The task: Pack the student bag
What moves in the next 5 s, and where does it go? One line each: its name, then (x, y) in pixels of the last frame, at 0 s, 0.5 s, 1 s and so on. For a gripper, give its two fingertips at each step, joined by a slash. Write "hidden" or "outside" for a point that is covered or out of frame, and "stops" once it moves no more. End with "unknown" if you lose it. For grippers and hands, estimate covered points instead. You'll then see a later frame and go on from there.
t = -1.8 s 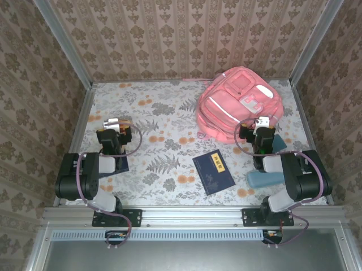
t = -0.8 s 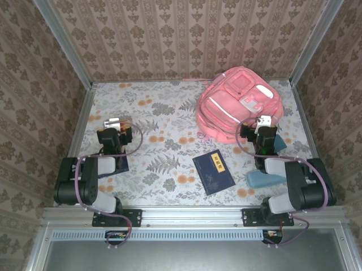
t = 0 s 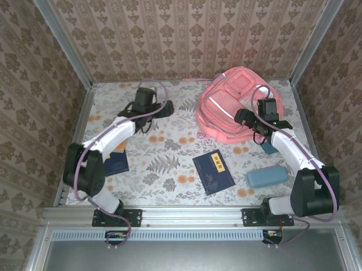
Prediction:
pink backpack: (239, 105) (239, 105) (239, 105) (216, 107) (196, 112) (186, 116) (186, 116) (186, 116) (186, 116) (186, 113) (185, 112)
navy book with yellow label: (214, 172) (214, 172) (214, 172) (214, 172) (214, 172) (214, 172) (221, 169) (233, 166) stops
robot's left gripper: (150, 109)/(169, 106) (187, 114)/(201, 108) (197, 114)/(204, 110) (179, 115)/(181, 114) (146, 136)/(152, 133) (146, 126)/(159, 122) (164, 122)/(178, 121) (180, 127)/(189, 134) (180, 131)/(185, 141) (182, 131)/(184, 135) (182, 121)/(182, 121)
robot's right gripper: (240, 116)/(257, 124) (234, 123)/(250, 132) (229, 127)/(244, 136) (208, 130)/(224, 136) (182, 140)/(199, 143) (191, 162)/(209, 164) (202, 153)/(218, 159) (216, 145)/(233, 152) (214, 142)/(230, 150) (214, 140)/(230, 149) (213, 134)/(221, 137)

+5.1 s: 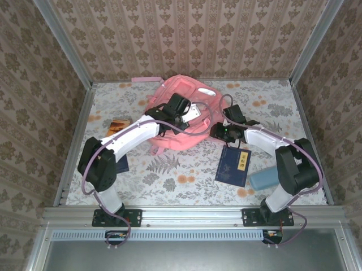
robot's left gripper: (182, 119)/(182, 120) (180, 117)/(180, 118) (174, 112)/(174, 112) (172, 111)/(173, 111) (171, 110)/(171, 111) (171, 110)/(171, 111) (173, 110)/(173, 111) (176, 111)/(176, 111) (176, 115)/(177, 115) stops
robot's right gripper: (212, 133)/(218, 135) (211, 134)/(214, 134) (204, 132)/(208, 131) (204, 132)/(208, 130) (203, 132)/(208, 130) (205, 129)/(206, 128) (198, 136)/(199, 136) (192, 145)/(198, 142) (206, 130)/(215, 135) (198, 128)/(202, 134) (199, 127)/(203, 133)

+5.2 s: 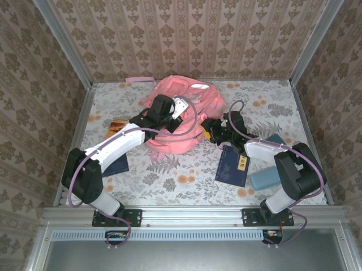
pink backpack: (183, 114) (183, 114) (180, 114) (175, 112) (171, 111) stops
robot's left gripper: (177, 115)/(177, 115) (178, 116)/(178, 116) (177, 115)/(177, 115) (161, 113)/(173, 115) (177, 140)/(184, 139) (177, 137)/(183, 136) (177, 136)/(180, 136) (173, 138)/(173, 138) (167, 142)/(172, 142) (177, 140)/(184, 140) (175, 140)/(180, 139)
robot's right gripper: (201, 125)/(203, 132) (199, 122)/(201, 129) (194, 120)/(196, 128) (185, 121)/(186, 123) (181, 124)/(182, 126) (181, 124)/(181, 125) (180, 124)/(181, 125) (182, 127)/(182, 128) (189, 126)/(189, 127) (185, 128)/(185, 128) (183, 128)/(183, 128)

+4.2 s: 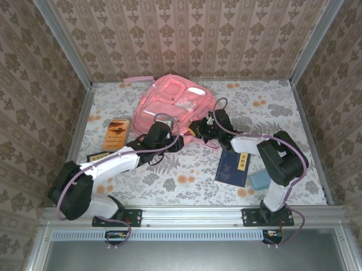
pink backpack: (173, 111) (172, 111) (171, 111) (172, 111) (177, 111) (181, 112) (184, 114) (187, 115) (191, 116) (194, 117) (195, 117)
robot's left gripper: (173, 141)/(181, 141) (175, 141)/(181, 140) (174, 139)/(178, 139) (174, 139)/(174, 139) (162, 141)/(162, 141) (177, 141)/(177, 141) (182, 143)/(182, 143) (173, 142)/(173, 142) (174, 142)/(174, 142) (195, 145)/(195, 145) (195, 146)/(195, 146)
robot's right gripper: (188, 127)/(188, 128) (183, 128)/(184, 128) (183, 128)/(183, 128) (184, 128)/(184, 128) (193, 126)/(194, 127) (196, 127)/(201, 135) (189, 132)/(193, 137) (199, 131)/(199, 131) (204, 126)/(210, 132) (213, 132)/(218, 137) (213, 137)/(216, 139)

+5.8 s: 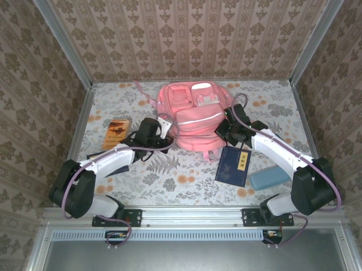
navy book with yellow label: (233, 166) (233, 166) (233, 166) (232, 166) (231, 166) (221, 168) (212, 171) stops
robot's left gripper: (171, 140)/(171, 140) (166, 129)/(166, 129) (152, 119)/(164, 121) (125, 125)/(144, 121) (126, 128)/(145, 121) (137, 129)/(155, 124) (173, 148)/(188, 148) (193, 157)/(202, 158) (193, 163)/(200, 165) (198, 166)/(202, 167) (200, 167)/(202, 167)
robot's right gripper: (220, 133)/(220, 133) (222, 130)/(222, 130) (213, 125)/(221, 129) (218, 131)/(232, 136) (225, 160)/(232, 163) (203, 166)/(211, 167) (223, 162)/(235, 168) (223, 167)/(233, 172) (225, 164)/(232, 166) (223, 165)/(234, 170) (224, 171)/(228, 173)

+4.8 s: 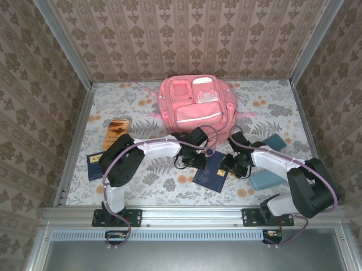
navy book with yellow label: (213, 171) (213, 170) (216, 169) (229, 163) (228, 163) (228, 163) (224, 164) (215, 170) (212, 172) (214, 173) (215, 173)
robot's left gripper: (199, 166)/(202, 167) (199, 167)/(201, 167) (197, 164)/(206, 165) (191, 139)/(207, 139) (178, 136)/(193, 132) (186, 149)/(200, 148) (189, 155)/(199, 155) (187, 160)/(197, 160) (190, 166)/(199, 167) (197, 172)/(204, 173) (199, 171)/(204, 172)
robot's right gripper: (223, 170)/(230, 174) (226, 170)/(227, 170) (230, 165)/(230, 165) (234, 150)/(234, 150) (215, 131)/(215, 131) (227, 149)/(240, 153) (218, 156)/(229, 158) (214, 170)/(224, 170) (224, 171)/(236, 176) stops

